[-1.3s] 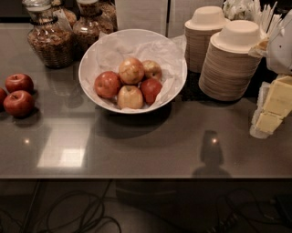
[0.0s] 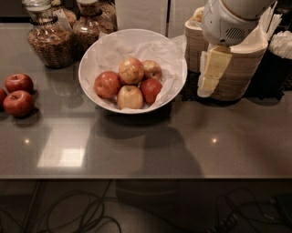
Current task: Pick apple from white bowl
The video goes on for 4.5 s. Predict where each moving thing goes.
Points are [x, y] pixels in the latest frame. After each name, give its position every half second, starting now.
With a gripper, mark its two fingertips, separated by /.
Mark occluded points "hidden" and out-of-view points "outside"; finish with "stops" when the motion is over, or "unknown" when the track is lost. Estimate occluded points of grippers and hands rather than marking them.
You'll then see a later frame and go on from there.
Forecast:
robot gripper: [203, 95]/[192, 20] [193, 92]/[183, 21] [167, 85]/[156, 20] [150, 85]/[137, 26] [144, 90]/[133, 35] [143, 94]/[133, 43] [138, 91]/[131, 52] [133, 85]/[129, 59] [133, 84]/[129, 60] [133, 83]/[129, 59]

